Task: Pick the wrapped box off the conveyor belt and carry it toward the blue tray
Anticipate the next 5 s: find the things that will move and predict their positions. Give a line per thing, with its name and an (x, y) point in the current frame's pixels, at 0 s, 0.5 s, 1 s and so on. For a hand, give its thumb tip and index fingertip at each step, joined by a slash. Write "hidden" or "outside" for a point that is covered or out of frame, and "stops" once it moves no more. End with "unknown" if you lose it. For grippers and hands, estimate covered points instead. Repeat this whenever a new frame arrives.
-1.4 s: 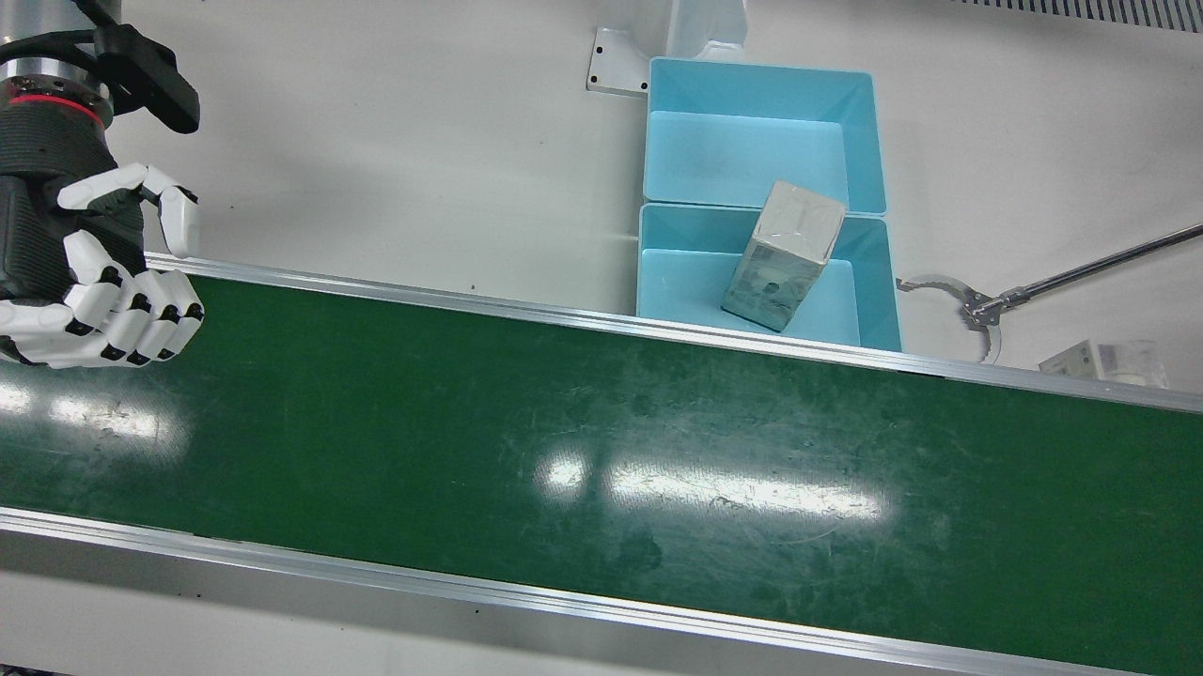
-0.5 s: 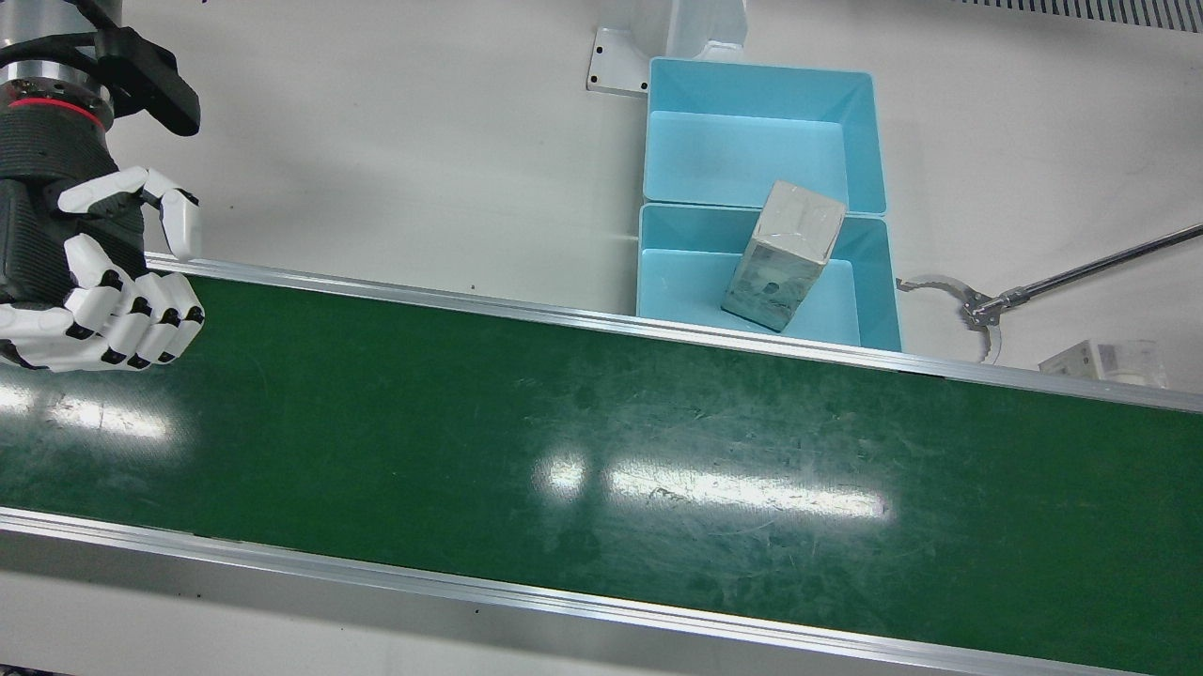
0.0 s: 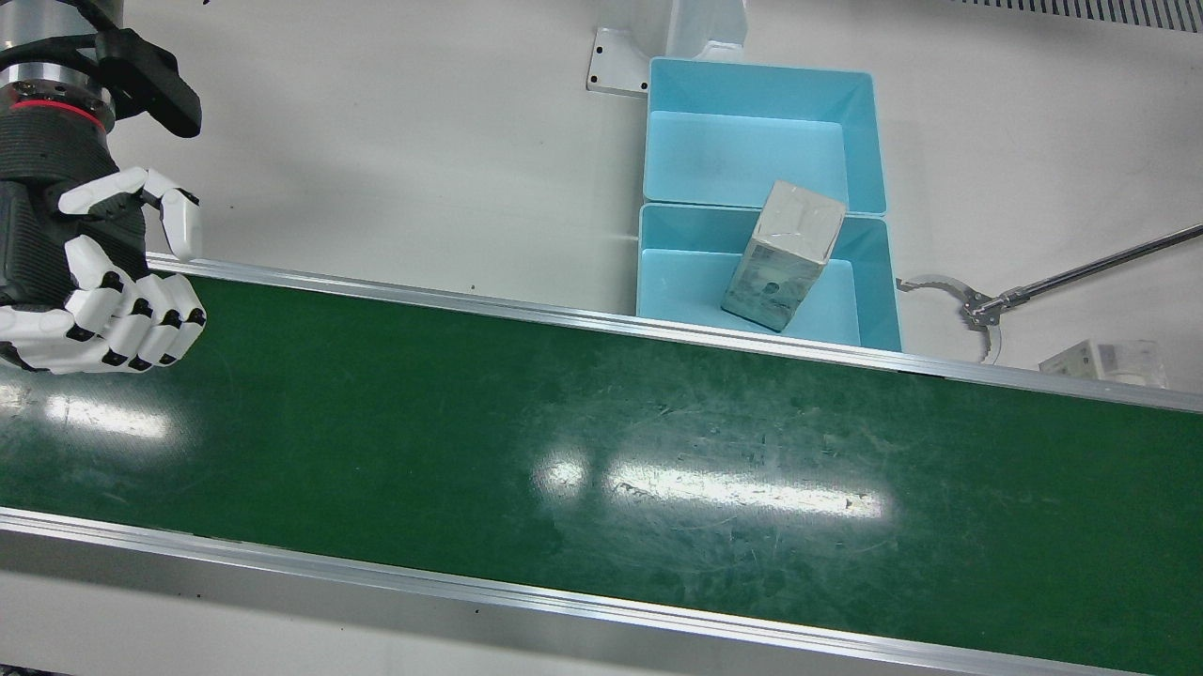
white plastic-wrapped box: hidden hidden hidden hidden hidden hidden hidden (1188, 533) (1180, 528) (1166, 520) (1152, 512)
five-fingered robot hand: (184, 255)/(77, 240) (183, 252)/(73, 238) (182, 249)/(70, 237) (180, 246)/(66, 235) (190, 255)/(77, 244) (197, 267)/(89, 254) (214, 270)/(106, 258) (238, 266)/(126, 260) (227, 261)/(109, 255) (191, 256)/(68, 246) (155, 250)/(28, 237)

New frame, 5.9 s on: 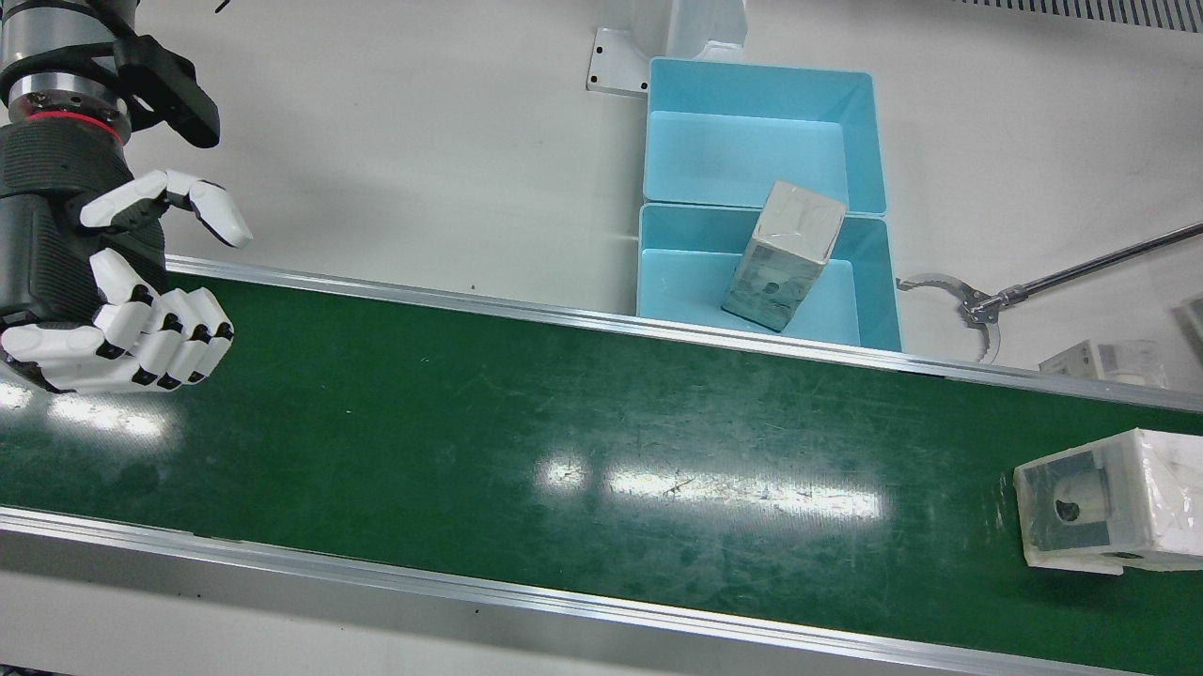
white plastic-wrapped box: (1120, 499) (1090, 494) (1060, 489) (1030, 484) (989, 479) (949, 474) (909, 468) (869, 461) (828, 455) (788, 449) (747, 444)
five-fingered robot hand: (244, 242)/(102, 253) (327, 259)/(215, 335) (410, 275)/(328, 417) (493, 291)/(442, 499) (495, 299)/(444, 506) (497, 307)/(446, 512) (493, 313)/(443, 513) (488, 316)/(440, 510) (491, 318)/(445, 506) (510, 325)/(467, 507) (539, 335)/(500, 511)

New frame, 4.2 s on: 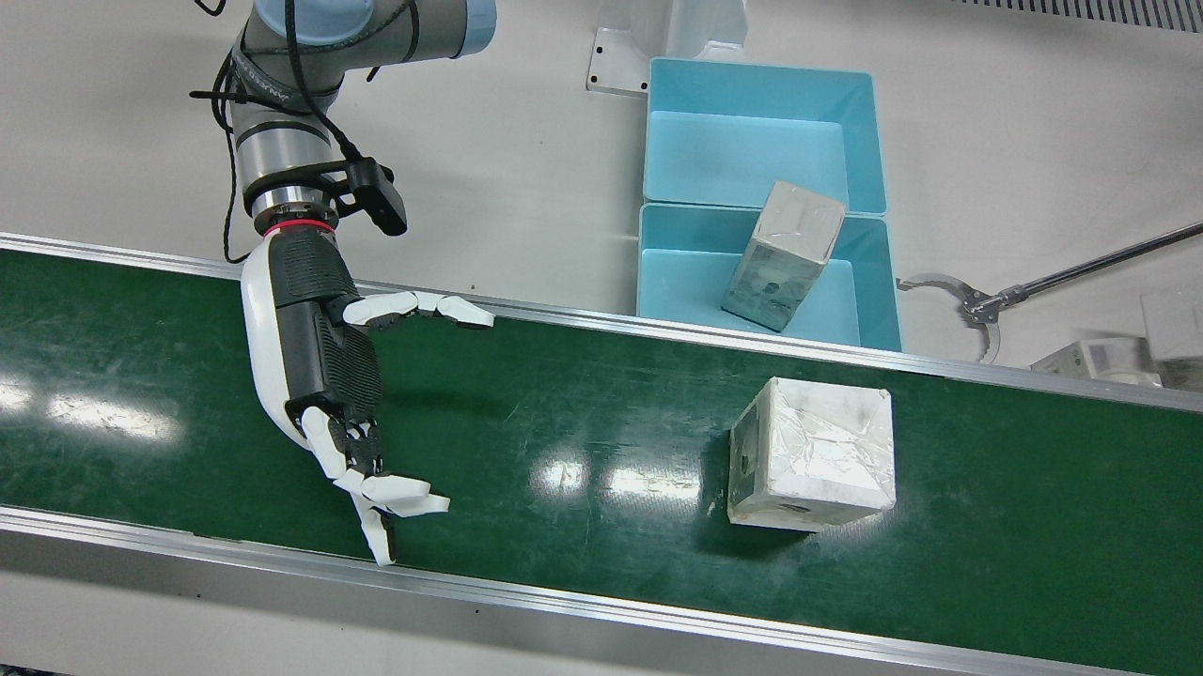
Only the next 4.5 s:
white plastic-wrapped box: (812, 453) (771, 447) (731, 442) (690, 436) (649, 430) (637, 404) (626, 378) (626, 329) (673, 190) (707, 182)
five-fingered robot hand: (493, 319)/(447, 505) (521, 329)/(480, 509) (550, 340)/(513, 513) (580, 345)/(545, 517) (609, 347)/(577, 522) (599, 325)/(577, 472) (589, 303)/(577, 421) (597, 253)/(588, 354) (680, 92)/(645, 220) (682, 113)/(680, 220)

